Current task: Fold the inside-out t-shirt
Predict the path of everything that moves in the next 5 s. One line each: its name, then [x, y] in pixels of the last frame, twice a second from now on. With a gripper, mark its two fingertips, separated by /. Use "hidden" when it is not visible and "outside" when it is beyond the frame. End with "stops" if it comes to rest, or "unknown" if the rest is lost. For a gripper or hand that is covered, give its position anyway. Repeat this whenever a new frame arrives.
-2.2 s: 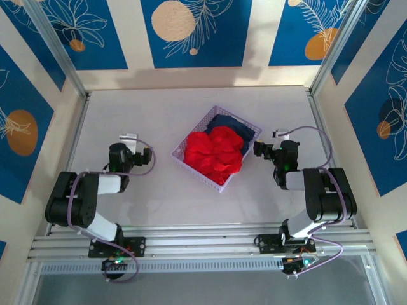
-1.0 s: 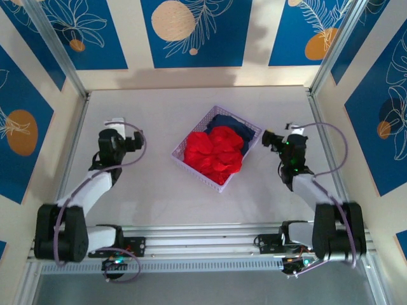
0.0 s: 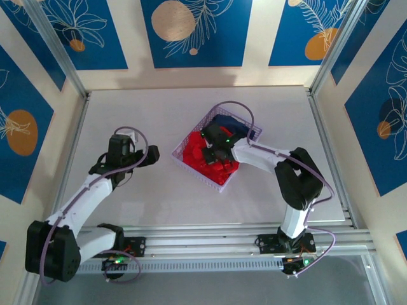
red t-shirt: [211, 154] [183, 151] [155, 148] [147, 154] [150, 155] [152, 156] stops
purple plastic basket: [217, 149] [217, 149] [217, 149] [217, 149] [224, 147] [258, 137] [301, 122] [308, 113] [298, 114] [299, 114] [303, 113]
dark blue garment: [224, 144] [223, 144] [223, 145] [223, 146] [228, 145] [257, 137] [297, 122] [303, 114] [294, 114] [294, 114] [298, 113]
robot's left gripper: [134, 155]/[155, 151] [112, 153]/[133, 143] [69, 158]/[86, 137] [98, 152]/[115, 138] [108, 154]/[126, 142] [109, 154]/[127, 143] [112, 157]/[130, 146] [118, 162]/[135, 151] [122, 168]/[140, 158] [122, 165]/[141, 157] [121, 164]/[140, 156]
robot's right gripper: [210, 154]/[211, 153] [190, 109]/[191, 108] [147, 108]/[148, 107] [178, 139]/[193, 135] [182, 132]/[199, 131] [231, 126]/[237, 125] [272, 126]/[273, 126] [277, 118]/[281, 117] [235, 118]/[249, 111] [206, 149]/[218, 142] [253, 125]/[266, 125]

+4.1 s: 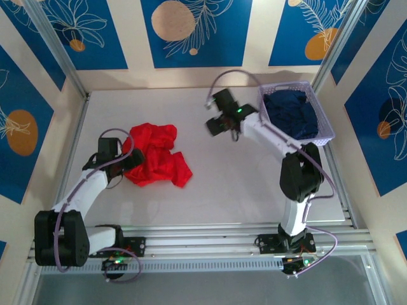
red t-shirt: [153, 156] [153, 156] [153, 156] [153, 156] [154, 157] [155, 157] [159, 152] [214, 136] [244, 144] [244, 152] [246, 150]
purple plastic basket: [296, 115] [300, 114] [304, 113] [308, 112] stops
dark blue garment: [291, 114] [295, 114] [298, 113] [302, 112] stops
robot's left gripper: [122, 167]/[140, 157] [122, 165]/[141, 156] [121, 164]/[140, 156] [121, 164]/[141, 156] [121, 165]/[140, 157] [123, 165]/[137, 160] [136, 162]/[136, 162] [110, 93]/[112, 93] [162, 142]/[176, 142] [200, 174]/[213, 180] [232, 178]/[233, 178]
robot's right gripper: [214, 126]/[228, 118] [216, 141]/[229, 136] [255, 124]/[267, 124] [258, 116]/[270, 116] [251, 116]/[263, 116] [183, 153]/[195, 148] [182, 154]/[183, 153] [226, 76]/[226, 76] [209, 89]/[210, 89] [247, 84]/[247, 84] [257, 86]/[257, 86]

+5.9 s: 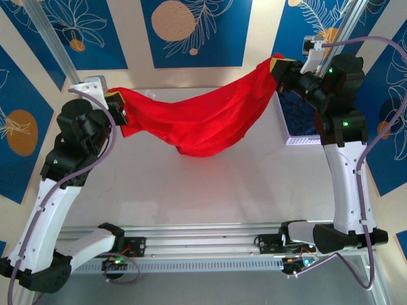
red t-shirt: [203, 117] [203, 118] [170, 132] [185, 149] [177, 146] [183, 151] [189, 156] [192, 158] [192, 159] [192, 158] [192, 154]
robot's left gripper: [116, 93]/[116, 93] [105, 96]/[105, 96] [128, 79]/[128, 79] [178, 107]/[178, 107] [173, 99]/[173, 99] [178, 110]/[180, 110] [173, 144]/[186, 145] [168, 144]/[181, 145] [163, 144]/[177, 145] [161, 149]/[175, 150] [167, 150]/[180, 151]
robot's right gripper: [274, 60]/[274, 60] [275, 63]/[275, 63] [250, 99]/[253, 99] [245, 125]/[250, 126] [182, 141]/[191, 132] [189, 142]/[189, 142] [228, 158]/[228, 158] [219, 160]/[230, 158] [208, 167]/[218, 162] [216, 150]/[216, 150] [226, 116]/[227, 116]

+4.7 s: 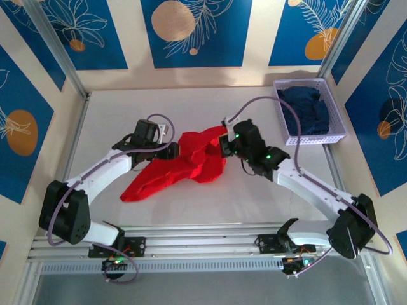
red t-shirt: [192, 158] [193, 151] [193, 152] [193, 152] [191, 150] [187, 144] [182, 138] [179, 129] [199, 110] [211, 111] [211, 129]
robot's left gripper: [162, 149]/[176, 150] [171, 152]/[185, 154] [182, 146]/[196, 150] [201, 128]/[216, 139] [207, 122]/[218, 130] [213, 119]/[213, 119] [183, 84]/[183, 84] [172, 65]/[172, 65] [139, 41]/[139, 41] [161, 87]/[161, 87] [151, 100]/[151, 100]
robot's right gripper: [222, 137]/[222, 137] [228, 113]/[228, 113] [229, 114]/[229, 114] [227, 115]/[227, 115] [227, 116]/[227, 116] [227, 117]/[227, 117] [213, 135]/[225, 131] [185, 137]/[189, 135] [239, 67]/[240, 67] [219, 125]/[233, 121] [197, 181]/[206, 176]

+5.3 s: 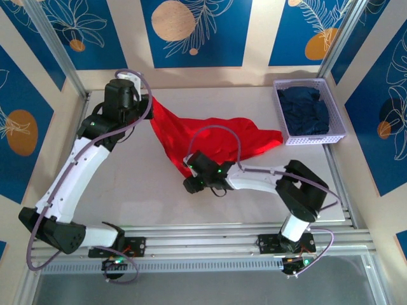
red t-shirt: [211, 140] [210, 140] [199, 135] [184, 128] [188, 128] [187, 69] [188, 93] [189, 138] stops
robot's left gripper: [146, 98]/[146, 98] [146, 99]/[146, 99] [128, 100]/[128, 100] [91, 86]/[91, 86] [133, 55]/[133, 55] [76, 17]/[76, 17] [151, 180]/[156, 179] [171, 171]/[186, 176] [200, 172]/[208, 181] [206, 176]/[207, 177] [203, 161]/[203, 161]
robot's right gripper: [188, 184]/[197, 177] [189, 181]/[195, 175] [204, 162]/[205, 162] [259, 108]/[259, 108] [258, 59]/[258, 59] [283, 7]/[284, 7] [253, 146]/[259, 147] [240, 144]/[253, 145] [245, 139]/[258, 141] [246, 141]/[259, 143] [237, 151]/[250, 151]

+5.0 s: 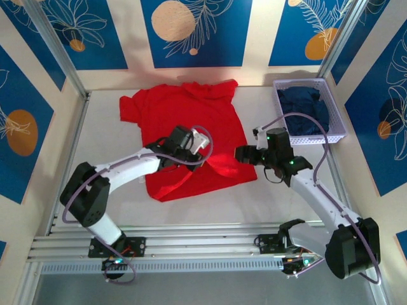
red t-shirt: [188, 138] [188, 138] [188, 138] [188, 138] [188, 138] [188, 138] [188, 137] [188, 138] [189, 146] [187, 146] [182, 146]
robot's left gripper: [203, 160]/[203, 160] [201, 160]/[201, 160] [199, 160]/[199, 160] [195, 162]/[202, 165] [194, 166]/[204, 172] [200, 162]/[200, 162] [196, 147]/[196, 147] [197, 140]/[197, 140] [213, 143]/[213, 143] [219, 118]/[219, 118] [223, 107]/[223, 107]
robot's right gripper: [237, 151]/[249, 151] [210, 166]/[222, 162] [210, 161]/[210, 161] [210, 159]/[210, 159] [211, 154]/[211, 154] [212, 160]/[223, 158] [191, 181]/[198, 176] [192, 163]/[199, 159] [200, 156]/[208, 152] [195, 144]/[206, 140] [191, 146]/[204, 140]

